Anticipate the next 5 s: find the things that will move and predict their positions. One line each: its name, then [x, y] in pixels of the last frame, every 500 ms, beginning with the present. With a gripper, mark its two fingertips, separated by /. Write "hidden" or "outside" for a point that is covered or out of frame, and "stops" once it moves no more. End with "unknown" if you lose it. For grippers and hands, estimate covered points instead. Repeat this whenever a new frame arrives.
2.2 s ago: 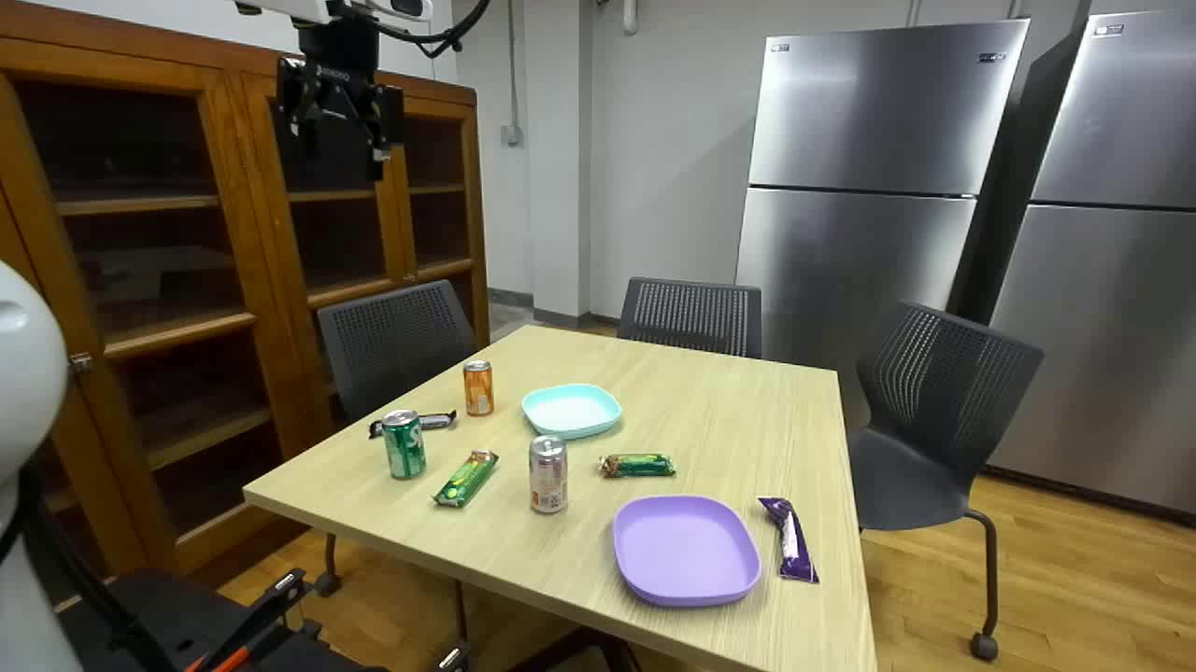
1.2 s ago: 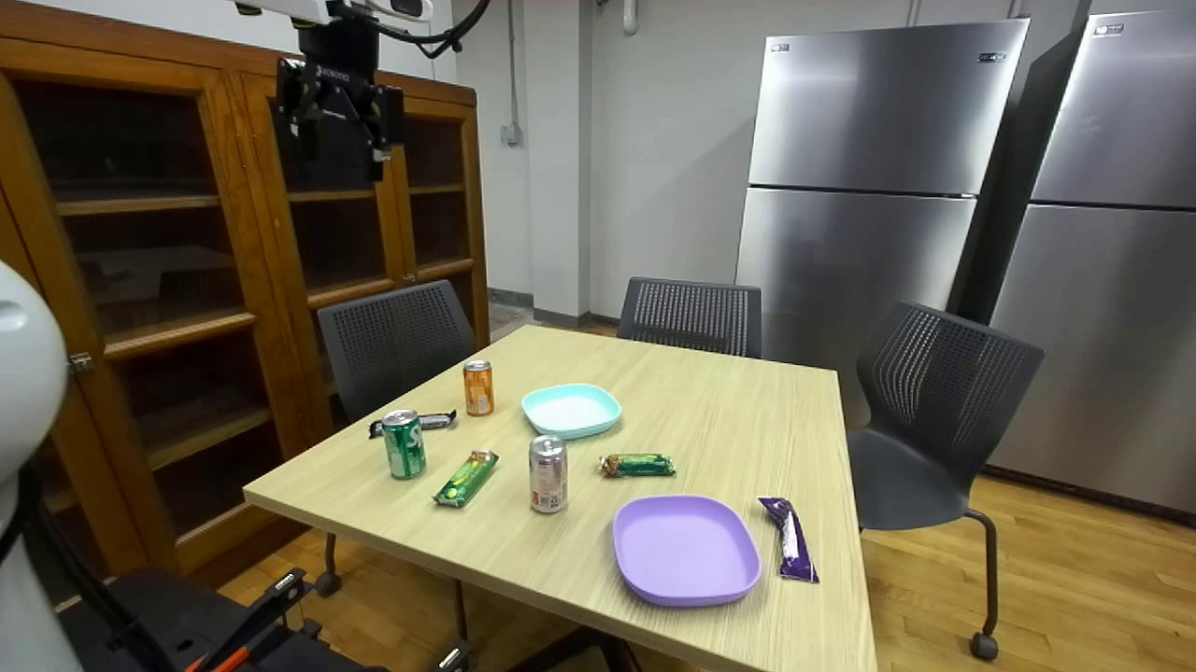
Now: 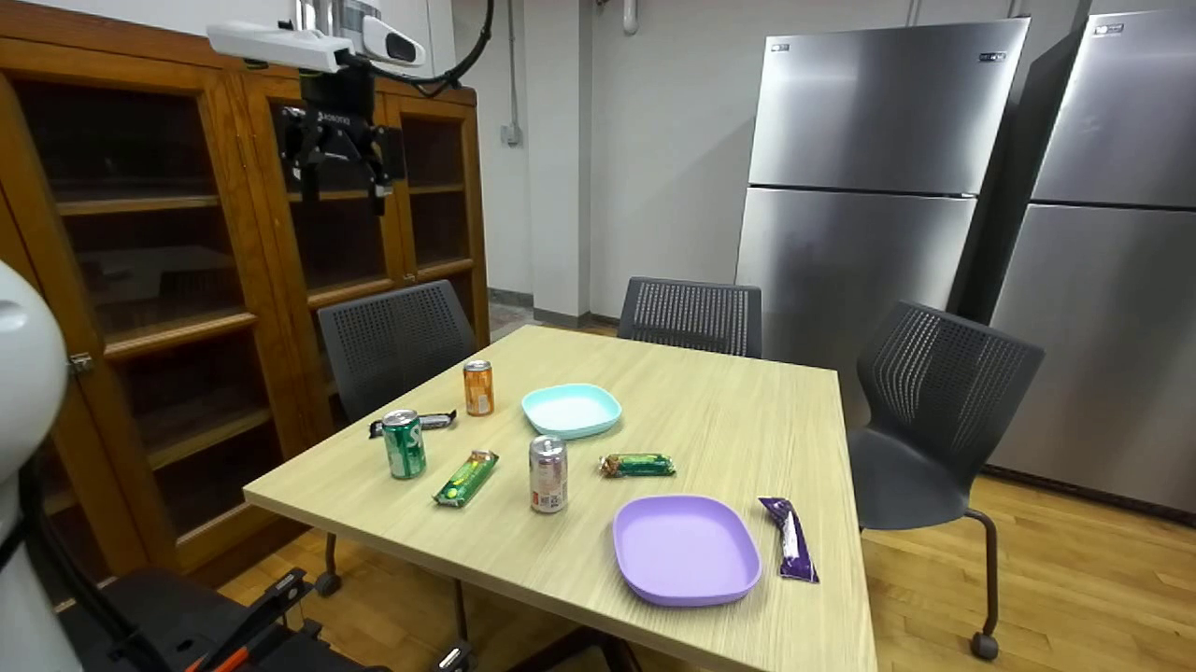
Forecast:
gripper: [379, 215]/[316, 202] [398, 256]/[339, 250] [404, 290]/[347, 283] [408, 320]/[353, 311] [406, 346]/[353, 336] [401, 365]/[351, 355] [408, 381]/[363, 372] [416, 396]/[375, 386] [419, 417]/[381, 406] [420, 428]/[383, 418] [421, 433]/[389, 424]

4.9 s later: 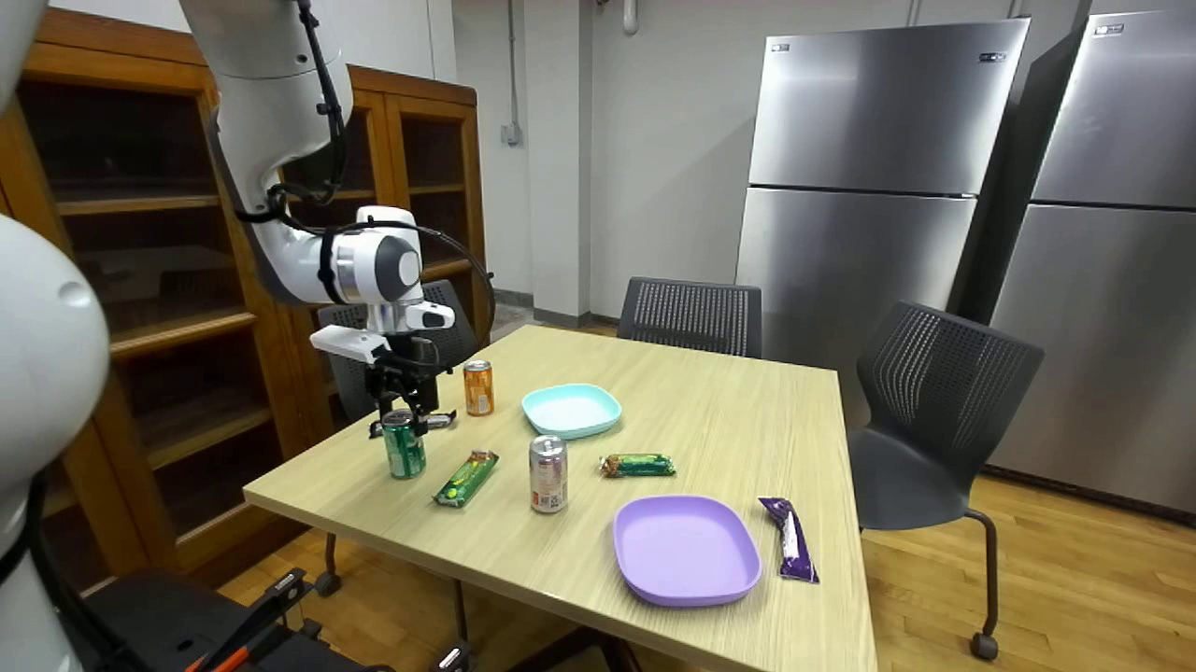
green soda can: [404, 444] [405, 426] [413, 395] [442, 358] [485, 343] [528, 343] [571, 371] [607, 401] [629, 427] [642, 444] [647, 463]
gripper: [422, 432]/[388, 422] [419, 431]/[395, 424] [425, 385]/[401, 377] [455, 350]/[431, 342] [501, 332]/[479, 322] [543, 337]/[521, 326] [587, 367]/[567, 352] [625, 398]/[607, 378] [642, 429]/[627, 407] [657, 445]/[643, 423] [661, 468]/[649, 446]

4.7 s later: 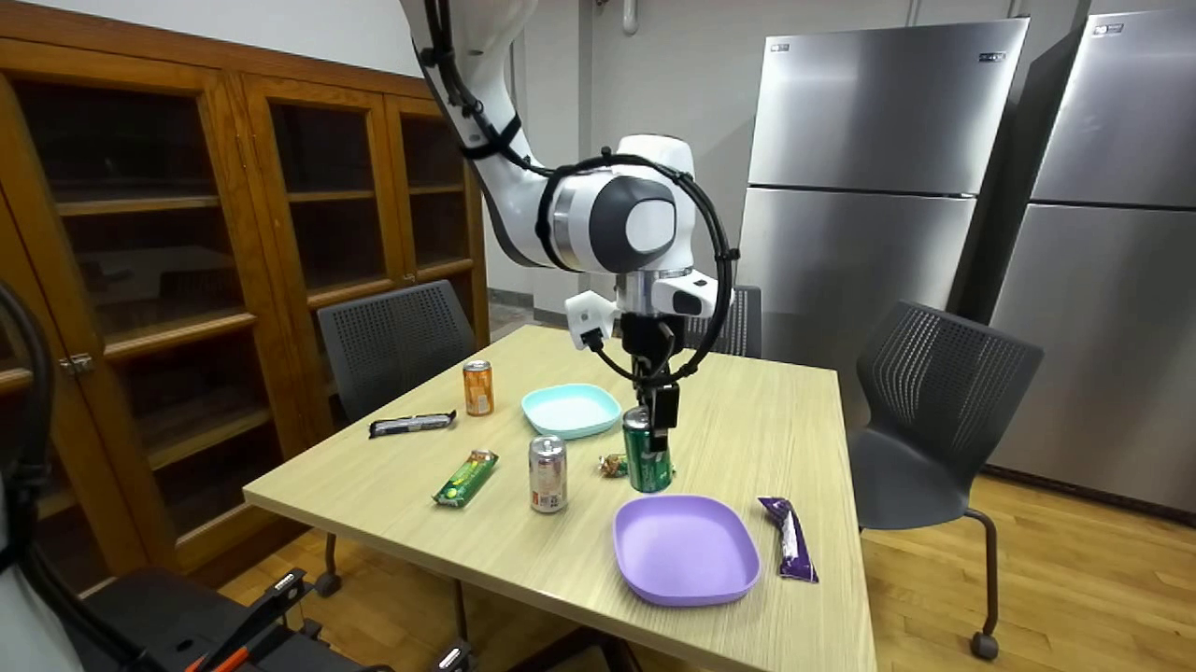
green soda can: [647, 450] [648, 469] [649, 487] [650, 501] stops
gripper: [660, 451]/[647, 429] [660, 475]/[649, 453] [661, 490]/[652, 467] [663, 500]/[654, 477] [662, 494]/[649, 462] [652, 441]/[637, 412] [602, 412]/[587, 384] [593, 417]/[578, 389] [583, 439]/[565, 411] [578, 449]/[558, 421] [577, 461]/[555, 435]

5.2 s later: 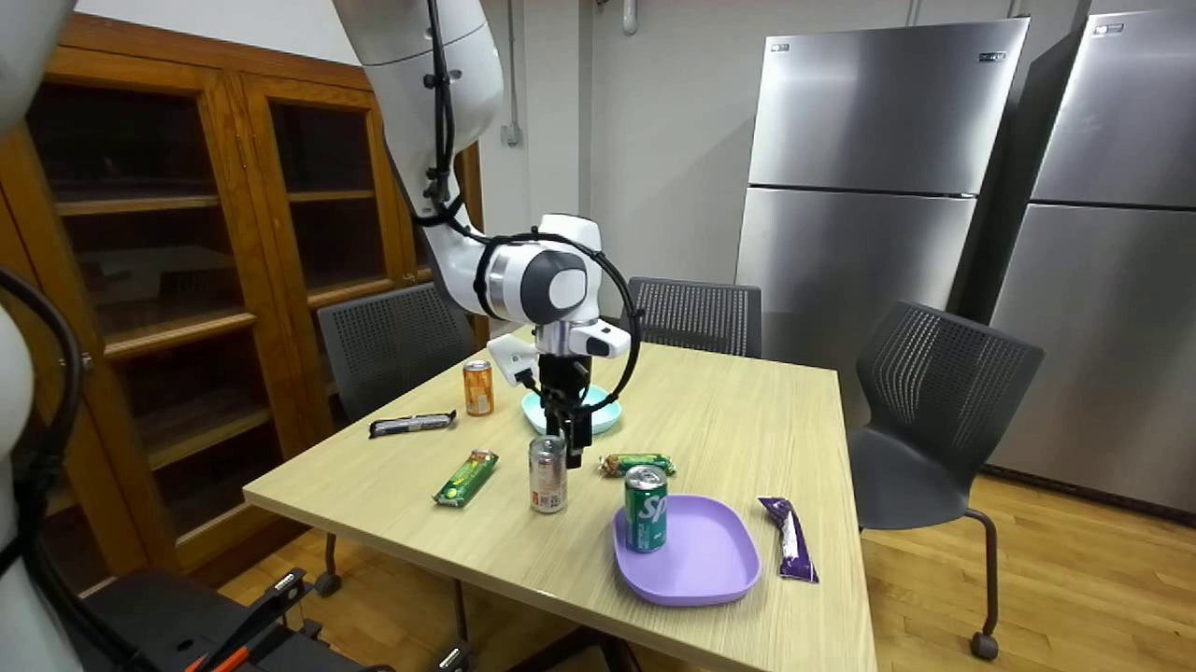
silver soda can: [548, 474] [548, 474] [548, 474] [556, 468] [594, 427] [639, 411] [681, 422] [706, 459] [705, 493] [706, 503] [706, 506]
gripper: [575, 467]/[552, 441] [570, 470]/[546, 445] [562, 478]/[538, 455] [563, 473]/[546, 455] [604, 433]/[586, 416] [649, 416]/[633, 397] [689, 424]/[676, 402] [714, 470]/[706, 445] [707, 502]/[703, 477] [710, 510]/[708, 487] [708, 512]/[705, 490]

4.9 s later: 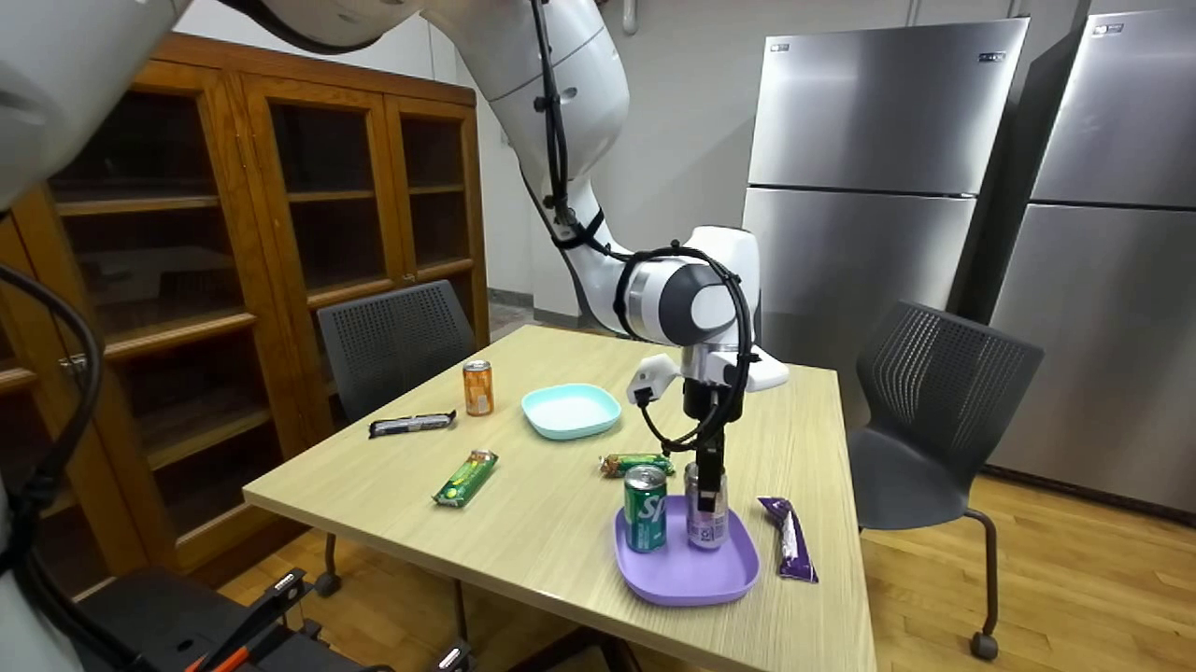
gripper: [709, 512]/[706, 490] [707, 512]/[703, 485] [712, 489]/[706, 458] [699, 439]/[692, 409] [647, 414]/[638, 386] [582, 393]/[572, 368] [522, 374]/[510, 351] [490, 370]/[476, 349] [483, 369]/[468, 350] [484, 371]/[469, 353] [490, 376]/[473, 360]

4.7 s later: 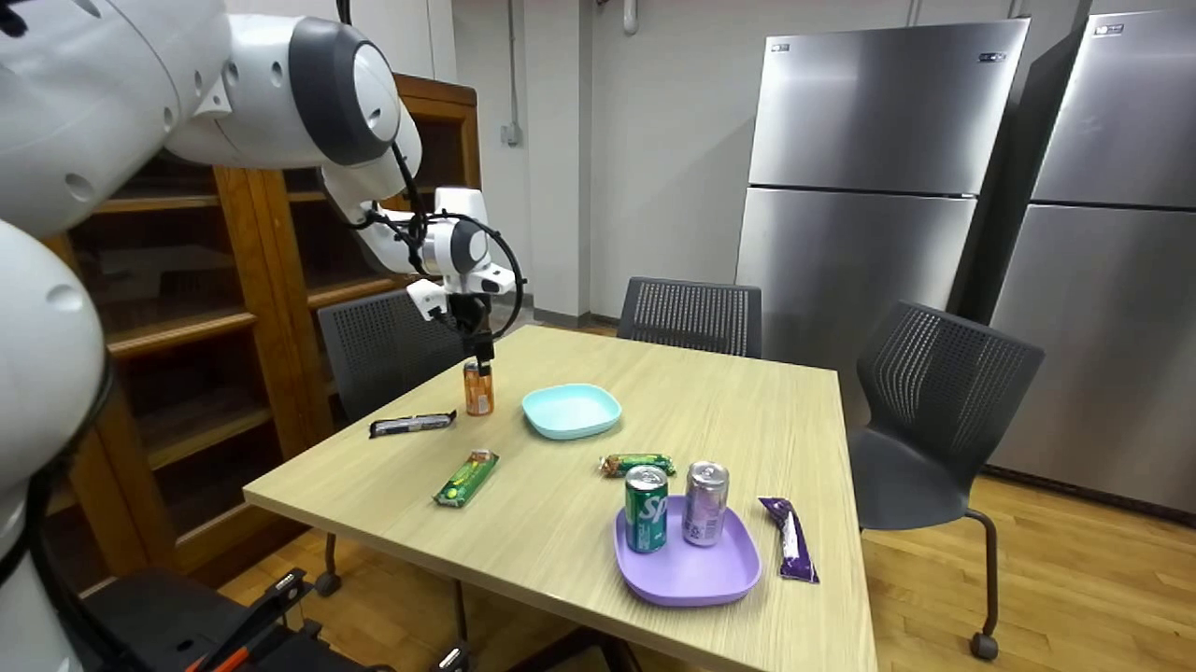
orange soda can: [478, 388] [478, 388] [478, 388] [479, 387] [488, 375] [506, 352] [529, 339] [558, 340] [587, 344] [612, 360] [623, 382]
gripper: [486, 374]/[470, 357] [492, 378]/[475, 362] [492, 380]/[475, 365] [489, 382]/[478, 372] [493, 367]/[482, 357] [513, 340]/[501, 331] [540, 328]/[529, 319] [568, 327]/[557, 317] [603, 337]/[591, 326] [629, 353]/[617, 339] [640, 378]/[630, 360]

